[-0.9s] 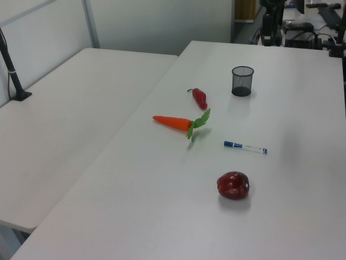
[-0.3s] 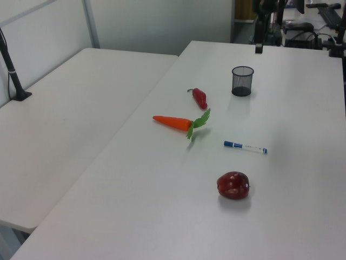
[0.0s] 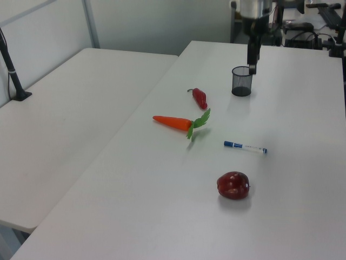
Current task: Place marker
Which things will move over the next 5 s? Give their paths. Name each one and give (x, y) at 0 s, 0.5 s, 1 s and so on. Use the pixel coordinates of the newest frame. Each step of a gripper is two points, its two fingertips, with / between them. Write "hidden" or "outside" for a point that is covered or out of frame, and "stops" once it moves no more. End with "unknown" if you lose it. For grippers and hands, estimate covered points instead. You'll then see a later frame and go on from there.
blue and white marker: (245, 147) (245, 147) (245, 147) (245, 147) (245, 148) (244, 143) (247, 110) (248, 75) (242, 51) (234, 50) (233, 60)
gripper: (256, 60)/(252, 73) (247, 93)/(244, 108) (241, 123)/(237, 137) (236, 141)/(233, 150) (235, 146)/(233, 149) (233, 142)/(232, 145) (236, 107)/(235, 110) (238, 70)/(236, 72) (235, 44)/(233, 45) (229, 42)/(227, 44) (228, 54)/(226, 56)

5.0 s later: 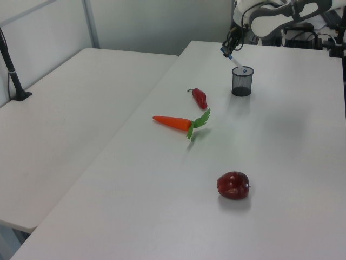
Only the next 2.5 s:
blue and white marker: (233, 60) (234, 64) (237, 72) (240, 77) stops
gripper: (228, 54)/(226, 56) (229, 58)/(226, 60) (232, 55)/(224, 61) (227, 51)/(216, 61) (240, 47)/(232, 59) (265, 38)/(259, 51)

